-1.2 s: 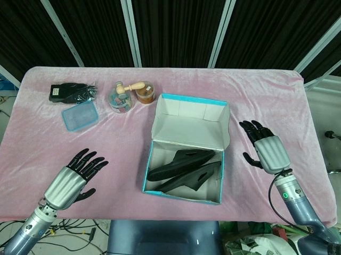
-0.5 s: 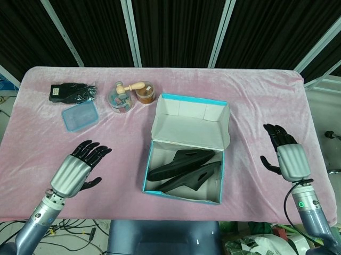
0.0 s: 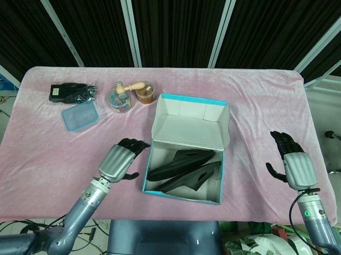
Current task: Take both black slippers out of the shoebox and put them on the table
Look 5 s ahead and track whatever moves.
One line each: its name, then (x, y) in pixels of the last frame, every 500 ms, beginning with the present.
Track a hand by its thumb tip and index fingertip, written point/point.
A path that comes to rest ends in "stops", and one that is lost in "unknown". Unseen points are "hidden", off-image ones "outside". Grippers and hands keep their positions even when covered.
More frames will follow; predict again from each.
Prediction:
black slipper: (181, 164) (181, 164) (183, 164) (185, 164) (186, 161) (182, 154) (151, 144) (95, 142) (72, 150) stops
left robot hand: (139, 174)/(150, 146) (162, 173)/(174, 149) (169, 172)/(181, 149) (175, 172)/(188, 151) (172, 167)/(185, 149) (164, 161)/(177, 141) (138, 153)/(146, 131) (103, 149)/(104, 125) (94, 154)/(93, 122) (78, 162)/(76, 121) (60, 169)/(62, 124)
right robot hand: (267, 164)/(271, 132) (271, 165)/(276, 134) (273, 166)/(279, 135) (275, 166)/(280, 135) (275, 166)/(280, 135) (273, 165)/(278, 134) (273, 164)/(278, 133) (269, 165)/(274, 134) (248, 174)/(247, 141) (215, 183)/(204, 151) (201, 184)/(184, 157)

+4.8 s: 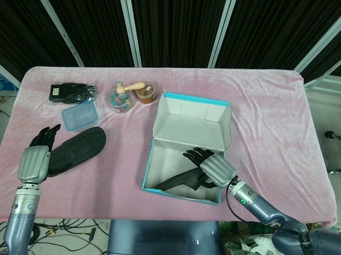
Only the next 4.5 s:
black slipper: (189, 177) (189, 177) (187, 176) (188, 170) (225, 147) (254, 144) (260, 145) (249, 144) (229, 137) (229, 137)
blue and white shoebox: (189, 148) (189, 148) (190, 150) (190, 150) (190, 150) (191, 149) (191, 149) (190, 149) (165, 142) (165, 142)
left robot hand: (59, 170)/(60, 124) (63, 167)/(66, 123) (60, 169)/(62, 122) (58, 170)/(61, 123) (53, 171)/(53, 123) (56, 173)/(52, 126) (61, 172)/(52, 128) (64, 172)/(51, 130) (61, 172)/(47, 130) (47, 174)/(34, 133)
right robot hand: (199, 182)/(183, 154) (203, 189)/(184, 163) (200, 182)/(188, 165) (203, 176)/(195, 160) (239, 156)/(236, 139) (262, 154)/(263, 138) (267, 154)/(269, 139) (259, 153)/(257, 137) (247, 154)/(235, 122) (275, 154)/(280, 122)

